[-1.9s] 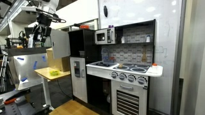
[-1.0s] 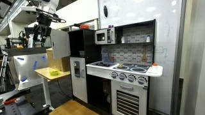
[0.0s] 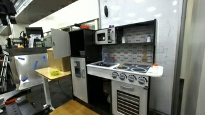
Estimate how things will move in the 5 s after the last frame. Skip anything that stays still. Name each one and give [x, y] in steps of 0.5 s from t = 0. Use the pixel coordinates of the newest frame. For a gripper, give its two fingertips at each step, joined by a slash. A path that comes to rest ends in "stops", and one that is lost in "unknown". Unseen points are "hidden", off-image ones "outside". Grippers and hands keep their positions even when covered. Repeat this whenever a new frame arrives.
black two-finger gripper: [5, 25]/[14, 24] [6, 26]/[14, 25] [6, 27]/[14, 25] [20, 23]/[32, 22] [33, 20]/[49, 19] [45, 17]/[64, 17] [49, 18]/[68, 18] [53, 18]/[73, 20] [62, 26]/[80, 27] [76, 32]/[91, 33] [83, 35]/[97, 35]

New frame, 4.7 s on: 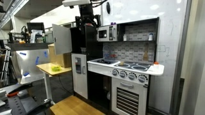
black two-finger gripper: [83, 34]/[96, 34] [84, 36]/[97, 37] [91, 44]/[103, 44] [102, 51]/[114, 52] [104, 53]/[115, 54] [105, 55]/[116, 56] [109, 57]/[120, 58] [112, 60]/[122, 61] [112, 63]/[123, 64] [115, 63]/[126, 64] [115, 64]/[126, 66]

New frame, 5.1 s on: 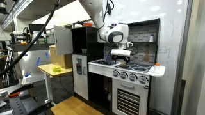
small wooden spoon: [122, 65] [122, 65] [123, 65] [124, 62] [125, 60] [125, 57] [124, 54] [123, 51] [123, 47] [123, 42] [123, 39]
black two-finger gripper: [115, 65]/[126, 66] [118, 65]/[126, 66] [122, 65]/[124, 66] [123, 63]/[125, 63] [124, 60]/[126, 61] [123, 57]/[126, 58] [121, 54]/[123, 55] [120, 51]/[123, 52] [121, 47]/[123, 47] [121, 43]/[123, 43] [121, 39]/[123, 40]

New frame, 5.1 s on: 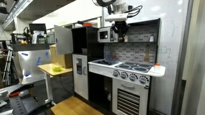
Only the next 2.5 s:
small wooden spoon: [123, 38] [126, 39] [129, 40] [131, 42] stops
black two-finger gripper: [120, 39]/[123, 39] [124, 40]/[127, 40] [128, 41]/[130, 41] [129, 42]/[132, 42] [127, 40]/[135, 41] [127, 39]/[137, 40]

